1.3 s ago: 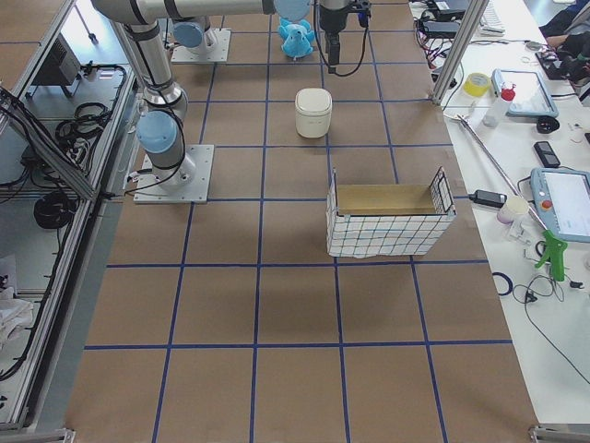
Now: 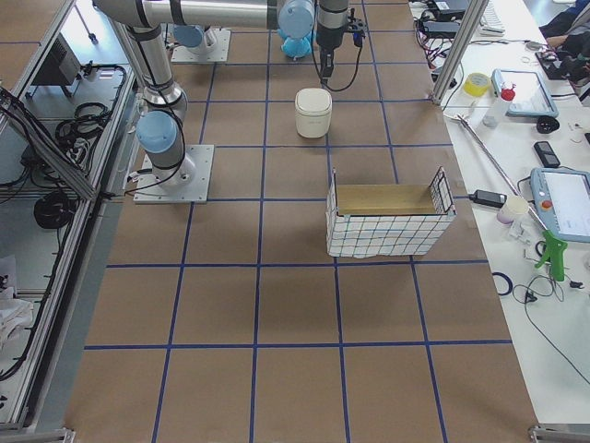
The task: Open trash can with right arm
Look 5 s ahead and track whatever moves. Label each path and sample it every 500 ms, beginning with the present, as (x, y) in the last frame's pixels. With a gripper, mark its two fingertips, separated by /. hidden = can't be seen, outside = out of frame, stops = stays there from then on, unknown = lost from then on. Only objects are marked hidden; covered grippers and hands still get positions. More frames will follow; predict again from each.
cream trash can lid: (313, 99) (313, 99) (313, 99) (313, 99) (313, 99) (313, 96) (313, 91) (313, 86) stops
black robot gripper: (324, 83)/(324, 81) (316, 95)/(316, 93) (314, 101)/(314, 99) (314, 104)/(314, 102) (315, 103)/(315, 101) (321, 96)/(321, 94) (329, 83)/(329, 81) (338, 70)/(338, 68) stops

